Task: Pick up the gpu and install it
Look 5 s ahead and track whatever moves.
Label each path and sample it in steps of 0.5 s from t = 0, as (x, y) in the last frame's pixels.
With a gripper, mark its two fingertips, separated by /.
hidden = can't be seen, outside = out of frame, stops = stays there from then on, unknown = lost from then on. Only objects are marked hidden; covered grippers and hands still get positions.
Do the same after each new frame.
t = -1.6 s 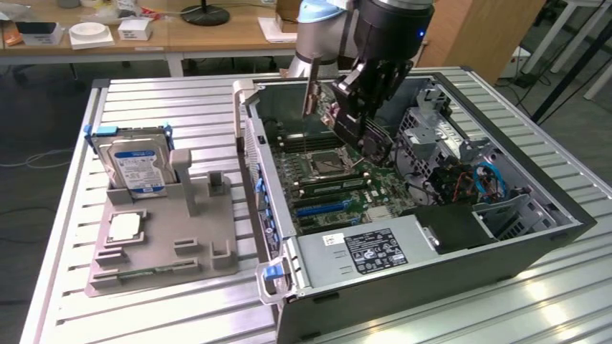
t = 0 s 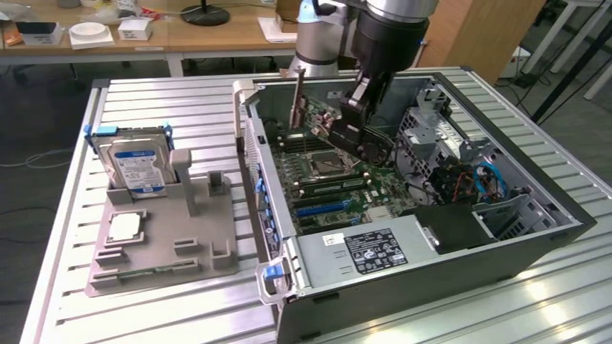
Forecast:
graphics card: (342, 133) (340, 135) (338, 138) (337, 140) (336, 142) (335, 144) (335, 145) (334, 147) (334, 149) (334, 152) (334, 155)
gripper: (357, 134)/(353, 140) (356, 135)/(352, 142) (355, 137)/(352, 144) (353, 139)/(352, 146) (352, 141)/(351, 148) (351, 143)/(351, 150) (351, 144)/(351, 152) (350, 145)/(352, 153) stops

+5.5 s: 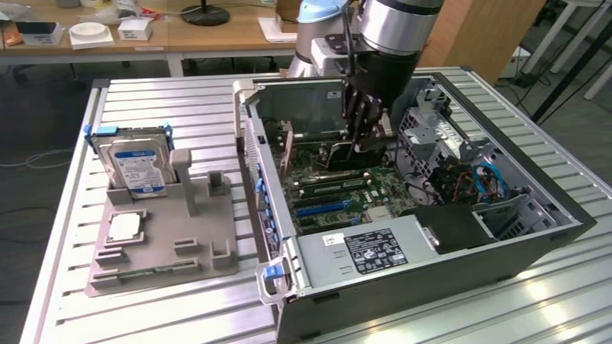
graphics card: (334, 158) (334, 161) (333, 165) (331, 169) (330, 173) (328, 176) (327, 180) (326, 183) (325, 186) stops
gripper: (349, 150)/(353, 158) (349, 154)/(353, 161) (348, 158)/(352, 165) (345, 162)/(349, 170) (343, 166)/(347, 174) (342, 171)/(346, 178) (340, 175)/(343, 183) (338, 178)/(342, 185) (338, 180)/(342, 187) stops

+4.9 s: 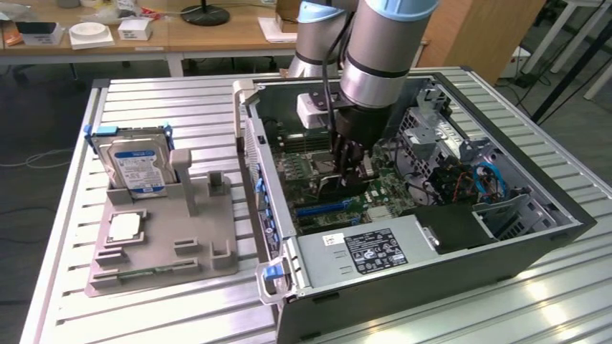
gripper: (337, 182)/(341, 190) (335, 188)/(338, 195) (333, 190)/(337, 197) (333, 190)/(336, 197) stops

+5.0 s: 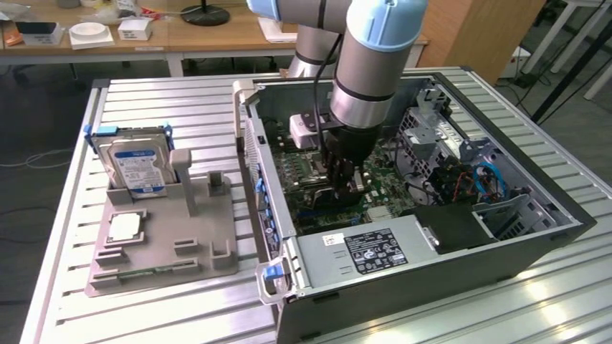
gripper: (331, 194)/(334, 202) (330, 196)/(334, 203) (330, 197)/(334, 204) (330, 197)/(334, 204) (330, 197)/(334, 204) (329, 194)/(335, 207) (327, 188)/(338, 211) (329, 180)/(340, 204) (331, 172)/(343, 196) (333, 168)/(343, 189) (334, 173)/(341, 186)

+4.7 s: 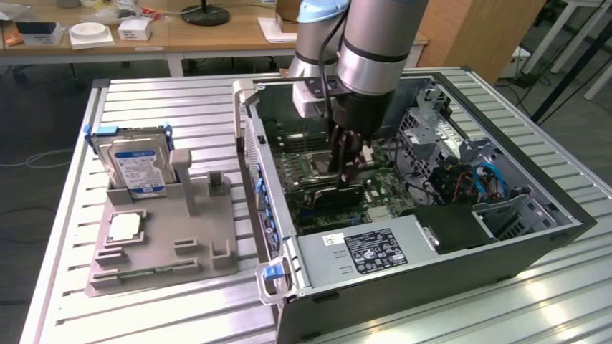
gripper: (333, 170)/(342, 188) (336, 176)/(339, 183) (337, 180)/(337, 181) (336, 184)/(336, 184) (335, 188)/(335, 188) (334, 190)/(335, 190) (335, 189)/(335, 189) (337, 180)/(337, 181) (342, 171)/(342, 171) (349, 160)/(349, 160) (349, 158)/(350, 159)

